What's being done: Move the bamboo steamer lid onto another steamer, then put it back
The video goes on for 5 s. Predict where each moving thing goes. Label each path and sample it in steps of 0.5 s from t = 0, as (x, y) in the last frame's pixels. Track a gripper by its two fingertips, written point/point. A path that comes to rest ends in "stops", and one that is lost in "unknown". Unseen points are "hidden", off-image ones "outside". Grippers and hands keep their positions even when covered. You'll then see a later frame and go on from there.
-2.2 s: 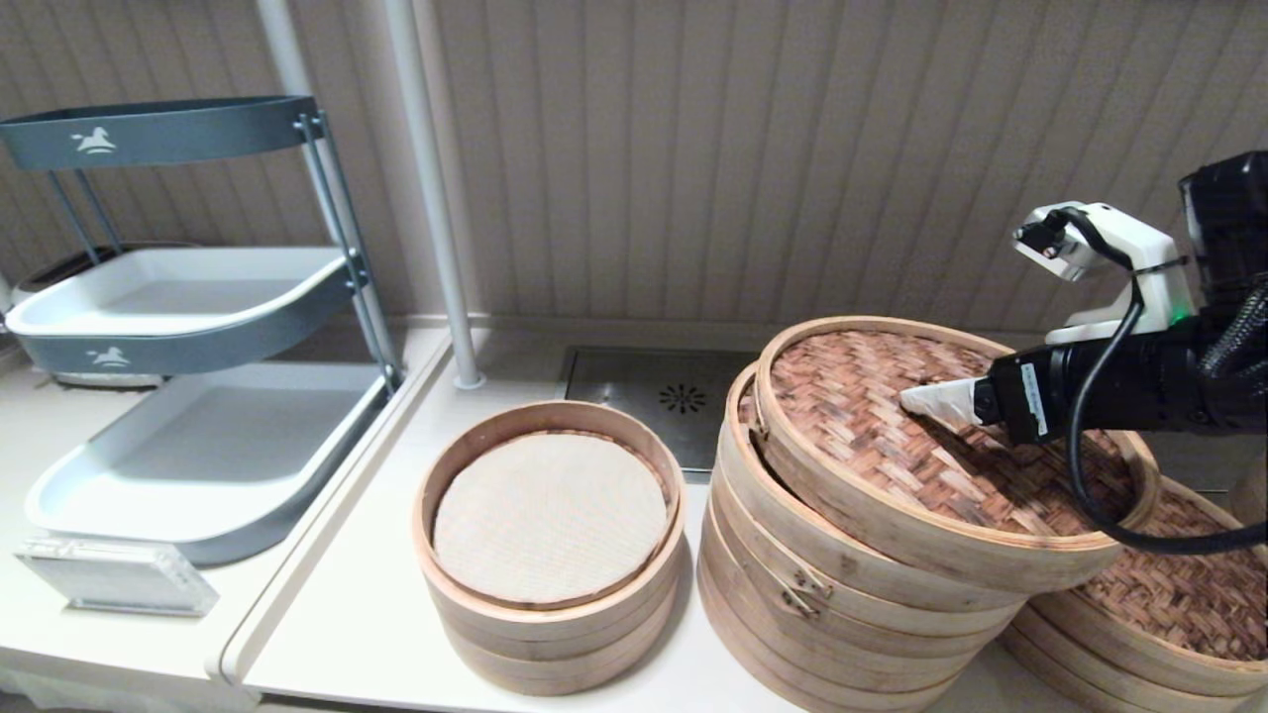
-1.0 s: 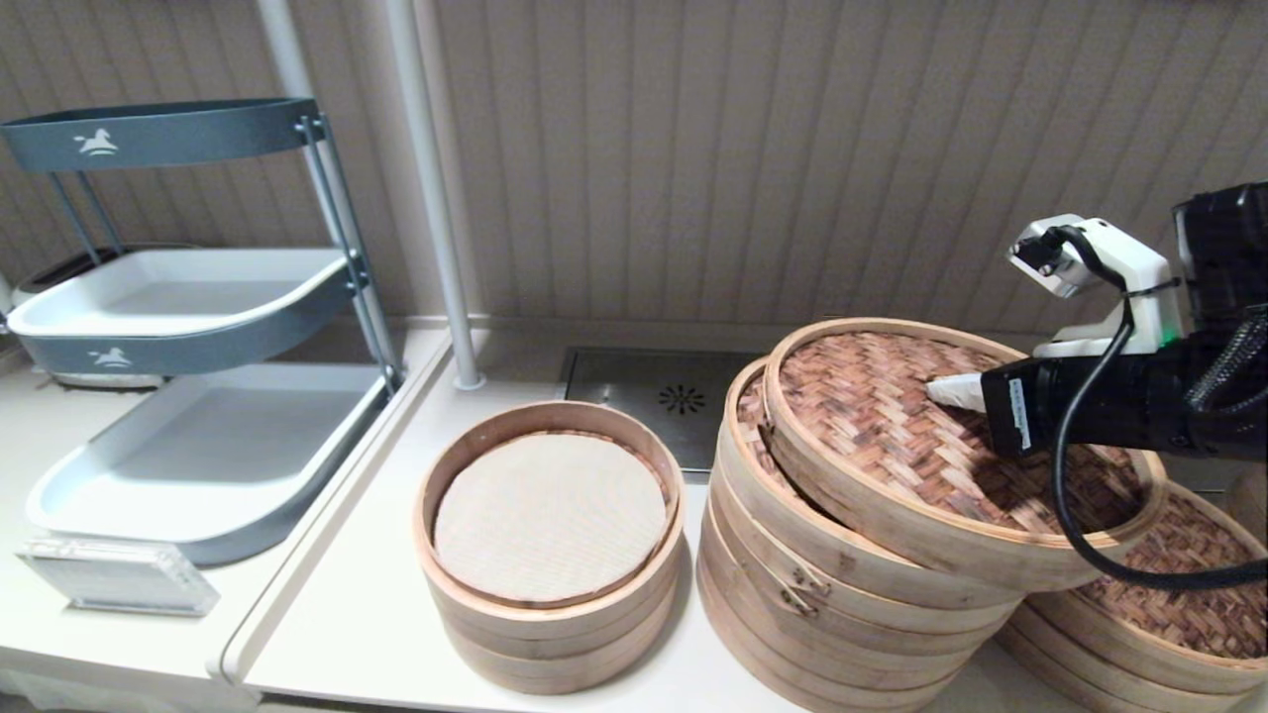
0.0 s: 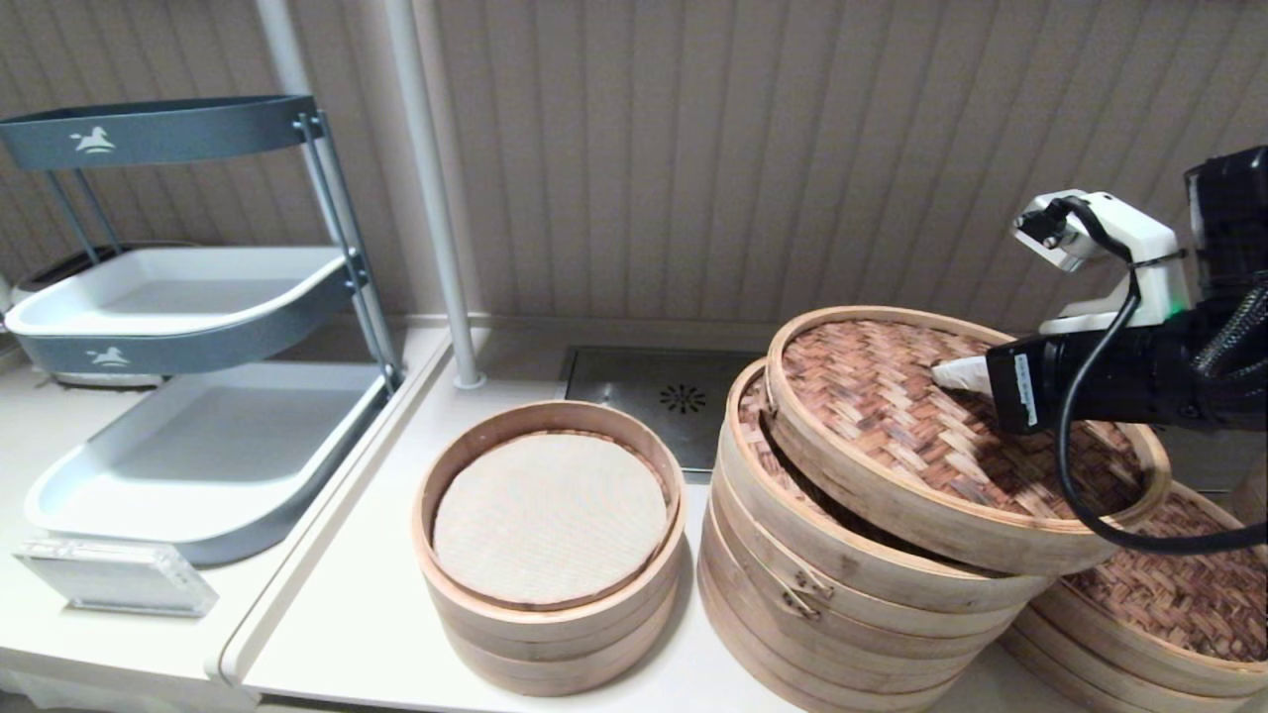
woven bamboo steamer lid: (965, 436) (987, 417) (1078, 402) (1173, 435) (1266, 467) (1266, 517) (1254, 525) (1238, 523) (1221, 527) (1198, 536) (1179, 541)
robot's right gripper: (939, 355)/(942, 354) (964, 334)/(967, 333) (1058, 319)/(1063, 318) (1207, 335)/(1212, 335) outside outside (1259, 469)/(1264, 470) (1234, 471)/(1239, 471) (1219, 472)/(1224, 473) (1195, 482)/(1199, 483) (1171, 487)/(1175, 487)

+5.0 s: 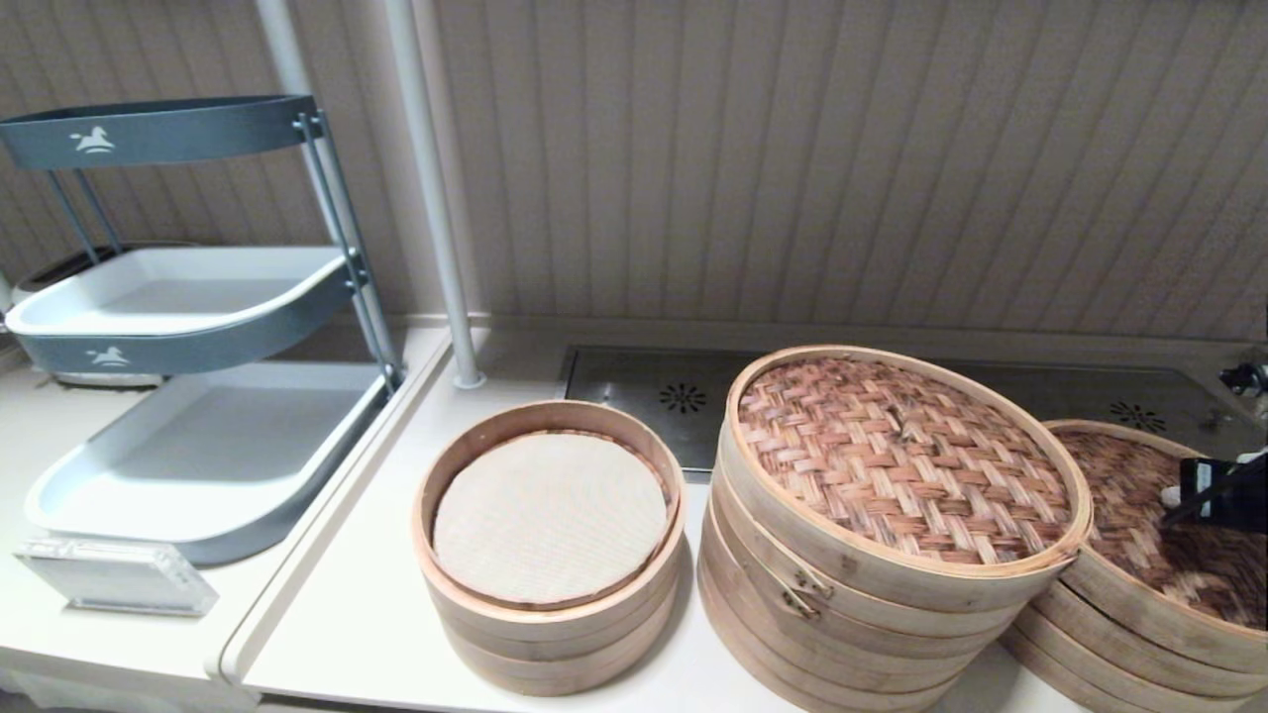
robot's right gripper: (1171, 487)/(1175, 487) (1166, 487)/(1170, 488) (1161, 489)/(1165, 490) (1133, 477)/(1189, 484) (1140, 453)/(1235, 462) (1237, 438)/(1241, 438) outside outside outside outside outside

